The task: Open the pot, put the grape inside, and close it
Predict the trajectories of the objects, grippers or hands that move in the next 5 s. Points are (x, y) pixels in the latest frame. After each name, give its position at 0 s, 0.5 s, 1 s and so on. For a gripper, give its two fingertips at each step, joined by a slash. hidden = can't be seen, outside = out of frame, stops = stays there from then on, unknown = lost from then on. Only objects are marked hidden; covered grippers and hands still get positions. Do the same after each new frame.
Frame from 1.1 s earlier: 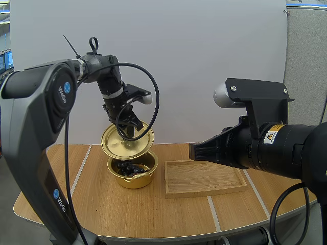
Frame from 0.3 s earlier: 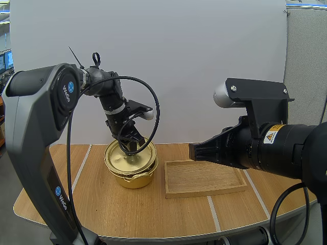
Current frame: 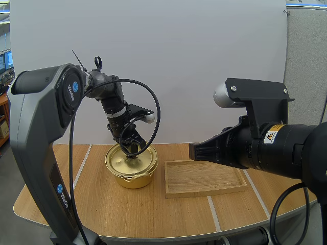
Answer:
left gripper: (128, 153)/(135, 154) (129, 154)/(136, 155) (128, 153)/(138, 156) (127, 151)/(142, 158) (123, 134)/(139, 143) (116, 104)/(128, 111) (103, 75)/(115, 78) (83, 49)/(102, 47) (53, 36)/(91, 27) (43, 56)/(76, 39) (59, 92)/(82, 114)
right gripper: (191, 152)/(224, 136) (191, 152)/(224, 136) (191, 152)/(224, 136) (191, 153)/(224, 137) (191, 154)/(224, 137) (191, 154)/(224, 137) (191, 154)/(224, 137) (191, 154)/(224, 137) (190, 153)/(223, 137) (189, 153)/(222, 136) (194, 132)/(219, 119)

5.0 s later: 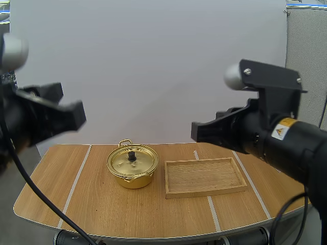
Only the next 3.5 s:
left gripper: (59, 92)/(82, 114) (74, 117)/(98, 143) (88, 143)/(113, 171) (99, 165)/(125, 194) (99, 171)/(122, 196) stops
right gripper: (194, 132)/(219, 119) (194, 152)/(220, 135) (194, 171)/(221, 152) (194, 190)/(221, 168) (194, 198)/(219, 175) stops

